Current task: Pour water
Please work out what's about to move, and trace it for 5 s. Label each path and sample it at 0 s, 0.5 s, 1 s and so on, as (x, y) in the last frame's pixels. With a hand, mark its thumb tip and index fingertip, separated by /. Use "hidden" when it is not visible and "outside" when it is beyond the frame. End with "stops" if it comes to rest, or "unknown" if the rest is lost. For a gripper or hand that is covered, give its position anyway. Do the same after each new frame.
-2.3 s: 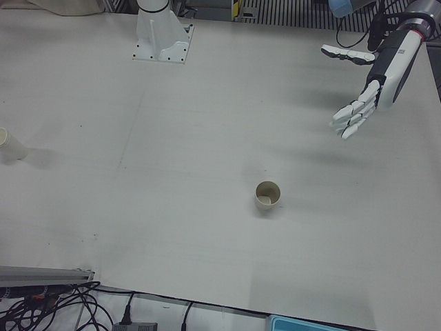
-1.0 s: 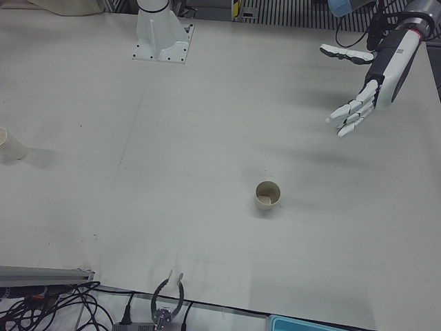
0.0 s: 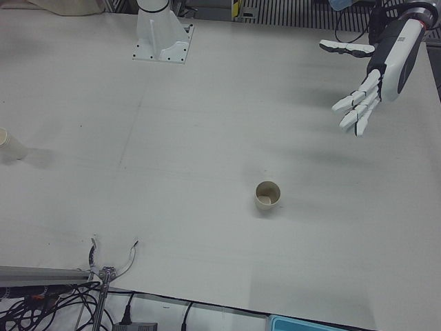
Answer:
right robot hand: (320, 43)/(332, 109) (324, 83)/(345, 151) (328, 124)/(358, 192) (319, 137)/(344, 202) (309, 148)/(328, 211) (296, 159)/(309, 219) (286, 165)/(295, 224) (281, 168)/(289, 224) (278, 169)/(284, 224) (275, 170)/(281, 224) (272, 170)/(277, 223)

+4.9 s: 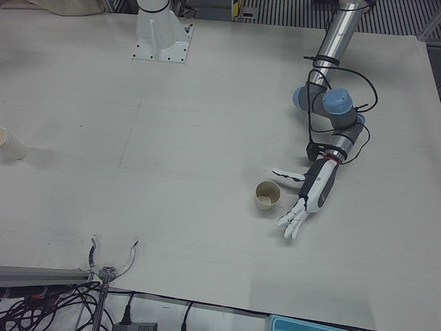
beige paper cup: (267, 195) (267, 195) (267, 195) (267, 195) (267, 195) (267, 196) (269, 196) (270, 197) (274, 198) (279, 199) (284, 192)
right robot hand: (272, 170)/(278, 223) (270, 171)/(273, 222) (267, 172)/(269, 221) (264, 172)/(263, 220) (258, 172)/(255, 216) (258, 174)/(254, 214) (260, 178)/(256, 212) (263, 182)/(257, 211) (265, 186)/(261, 211) (267, 188)/(267, 212) (272, 183)/(272, 205)

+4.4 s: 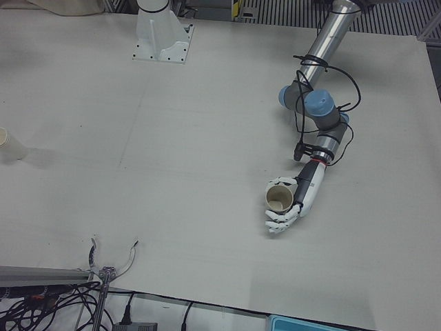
beige paper cup: (278, 199) (284, 193) (289, 187) (294, 182) (297, 180) (300, 179) (303, 178) (304, 177) (306, 176) (310, 175) (313, 173)
right robot hand: (267, 189)/(266, 212) (271, 184)/(271, 206) (276, 178)/(276, 200) (280, 174)/(281, 195) (282, 173)/(284, 193) (285, 172)/(287, 192) (288, 171)/(290, 191) (289, 171)/(291, 190) (292, 170)/(294, 189) (295, 169)/(298, 187) (298, 168)/(300, 186)

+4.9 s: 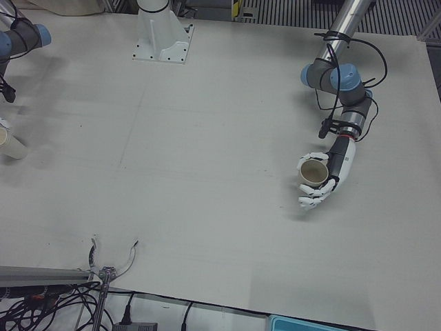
beige paper cup: (313, 173) (313, 173) (313, 173) (313, 173) (315, 172) (318, 170) (320, 169) (322, 169) stops
right robot hand: (298, 168)/(300, 186) (298, 168)/(301, 186) (298, 168)/(301, 186) (298, 168)/(301, 185) (301, 166)/(304, 184) (303, 165)/(306, 183) (306, 164)/(308, 181) (308, 163)/(310, 180) stops
left robot hand: (10, 128)/(0, 159) (8, 127)/(0, 159) (6, 126)/(0, 159) (4, 125)/(0, 159) (8, 127)/(0, 159) (12, 130)/(0, 159) (18, 128)/(0, 159) (21, 128)/(0, 159) (19, 128)/(0, 158) (17, 128)/(0, 157) (14, 129)/(0, 155)

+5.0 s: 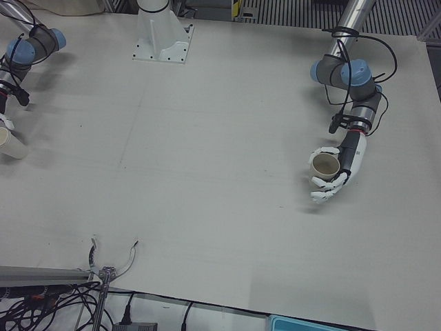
beige paper cup: (324, 168) (324, 168) (324, 169) (323, 169) (323, 168) (324, 168) (324, 168) (322, 167) (321, 165) (302, 163) (248, 158)
white paper cup: (10, 144) (10, 144) (10, 145) (10, 145) (11, 145) (11, 144) (11, 144) (8, 139) (3, 132) (1, 128) hidden
right robot hand: (309, 162)/(313, 179) (309, 163)/(313, 179) (309, 163)/(312, 180) (309, 163)/(312, 180) (309, 163)/(312, 180) (310, 163)/(313, 180) (310, 163)/(313, 179) (308, 162)/(311, 178) (307, 160)/(309, 177) (289, 156)/(288, 174) (240, 145)/(231, 168)
left robot hand: (14, 129)/(0, 155) (15, 132)/(0, 155) (17, 135)/(0, 156) (20, 138)/(0, 156) (23, 139)/(0, 156) (26, 139)/(0, 157) (27, 140)/(0, 157) (22, 137)/(0, 153) (17, 134)/(0, 148) (14, 131)/(0, 145) outside

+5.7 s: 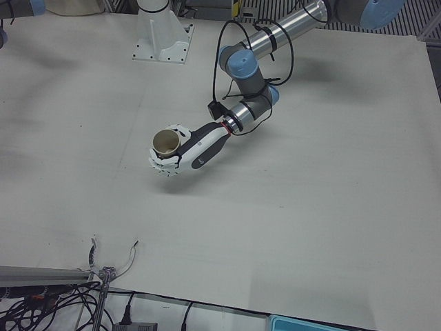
beige paper cup: (167, 144) (143, 127) (118, 111) (99, 99) (99, 99) (99, 99) (105, 103) (155, 133) (206, 160) (259, 176) (312, 192)
right robot hand: (165, 129)/(152, 150) (143, 113)/(127, 132) (121, 98)/(102, 115) (104, 86)/(83, 102) (104, 86)/(83, 102) (104, 86)/(83, 102) (109, 90)/(90, 107) (155, 118)/(140, 139) (201, 144)/(191, 168) (249, 164)/(245, 186) (298, 184)/(300, 204)
left robot hand: outside outside outside (31, 63)/(7, 70) (27, 65)/(8, 73) (23, 66)/(10, 77) (14, 73)/(0, 76) outside outside outside outside

